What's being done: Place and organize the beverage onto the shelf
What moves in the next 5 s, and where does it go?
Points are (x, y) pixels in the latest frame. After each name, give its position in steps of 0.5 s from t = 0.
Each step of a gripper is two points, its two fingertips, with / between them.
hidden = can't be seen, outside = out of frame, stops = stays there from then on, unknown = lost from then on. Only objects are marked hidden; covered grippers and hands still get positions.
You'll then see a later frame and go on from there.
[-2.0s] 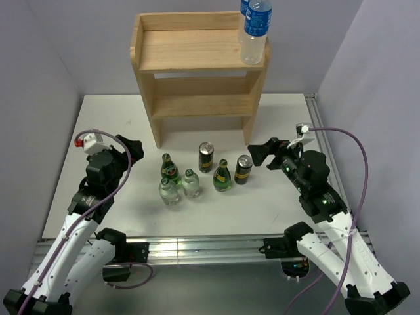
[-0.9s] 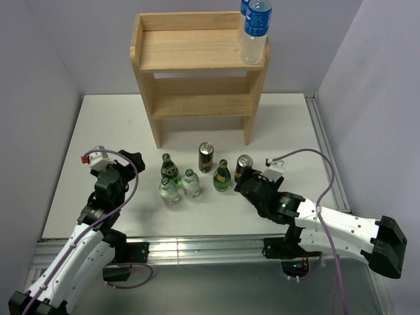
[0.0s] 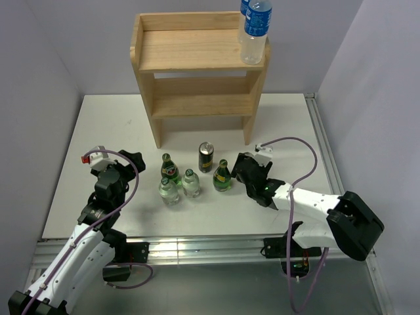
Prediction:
black can with yellow band: (244, 168) (247, 166) (249, 151) (253, 114) (236, 52) (211, 52) (219, 44) (224, 38) (221, 33) (220, 31) (218, 33)
robot's right gripper: (236, 166)/(254, 171) (237, 163)/(251, 167) (241, 154)/(256, 157) (239, 111)/(258, 113) (217, 51)/(240, 52) (202, 54)/(224, 51) (217, 41)/(238, 40) (212, 42)/(232, 42) (208, 40)/(230, 39) (204, 41)/(230, 40) (203, 49)/(228, 48)

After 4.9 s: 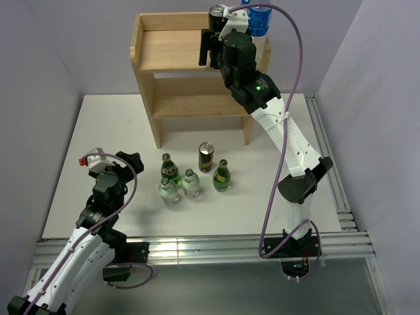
green glass bottle: (222, 177) (222, 177) (222, 177) (222, 177) (222, 177) (222, 176) (223, 174) (227, 164) (231, 126) (233, 101) (235, 92)
robot's right gripper: (203, 47)/(228, 46) (206, 57)/(233, 56) (206, 104)/(233, 101) (219, 182)/(241, 178) (210, 186)/(231, 184) (209, 182)/(229, 180) (211, 177)/(229, 176) (217, 169)/(235, 169) (219, 122)/(239, 124) (222, 105)/(242, 106) (227, 97)/(246, 99)

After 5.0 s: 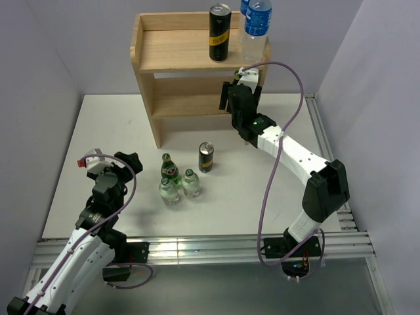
robot's right gripper: (227, 96)/(246, 99) (225, 92)/(244, 96) (226, 94)/(244, 99) (226, 94)/(244, 98) (224, 92)/(245, 98) (224, 93)/(245, 98) (225, 95)/(247, 100) (225, 100)/(247, 105) (222, 110)/(246, 113) (207, 159)/(229, 159) (200, 168)/(221, 166)

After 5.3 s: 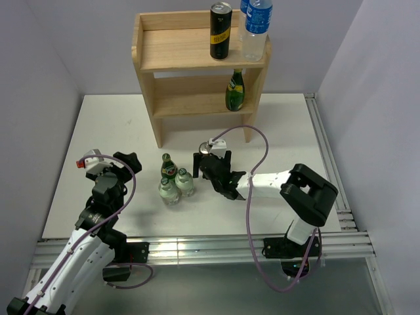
black can with yellow band: (206, 157) (206, 156) (208, 153) (211, 101) (198, 68) (197, 51) (201, 44) stops
robot's right gripper: (196, 165)/(217, 163) (200, 159)/(213, 158) (202, 158)/(216, 157) (195, 101)/(213, 101) (184, 59)/(205, 59) (185, 55)/(205, 52) (192, 42)/(213, 41) (191, 44)/(211, 44) (189, 46)/(208, 46) (187, 46)/(208, 46) (182, 47)/(207, 47)

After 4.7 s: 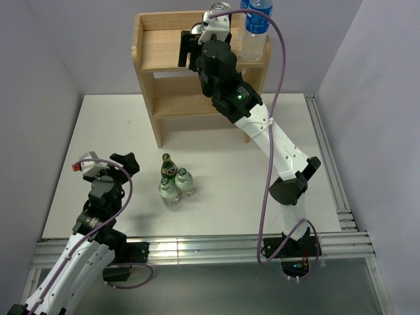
black can with yellow band: (199, 45) (198, 43) (200, 40) (196, 34) (196, 34) (192, 33) stops
robot's left gripper: (113, 165)/(131, 153) (113, 165)/(131, 153) (113, 165)/(131, 153) (113, 165)/(131, 153) (113, 165)/(131, 153) (113, 165)/(131, 153) (113, 165)/(131, 153) (113, 165)/(131, 153) (113, 165)/(131, 153) (114, 165)/(132, 153) (125, 169)/(143, 159)
robot's right gripper: (183, 45)/(208, 45) (182, 46)/(207, 47) (183, 47)/(205, 48) (183, 49)/(203, 50) (183, 49)/(202, 49) (180, 47)/(201, 47) (176, 46)/(202, 47) (176, 52)/(202, 52) (177, 64)/(204, 64) (183, 141)/(207, 137) (196, 187)/(218, 182)

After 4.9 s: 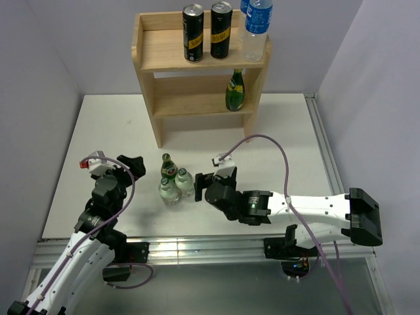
clear glass bottle with green cap: (169, 192) (169, 192) (168, 192) (166, 191) (165, 191) (165, 191) (167, 190) (168, 187) (168, 180) hidden hidden
robot's left gripper: (123, 168)/(141, 157) (144, 180)/(160, 173) (156, 192)/(174, 187) (157, 200)/(177, 193) (155, 193)/(176, 187) (156, 190)/(177, 186) (160, 187)/(176, 183) (159, 189)/(175, 185) (162, 181)/(180, 178) (163, 148)/(183, 149) (157, 118)/(177, 118)
robot's right gripper: (195, 183)/(217, 178) (207, 191)/(228, 187) (210, 195)/(231, 192) (213, 196)/(233, 193) (215, 197)/(235, 195) (213, 198)/(233, 195) (215, 199)/(235, 196) stops

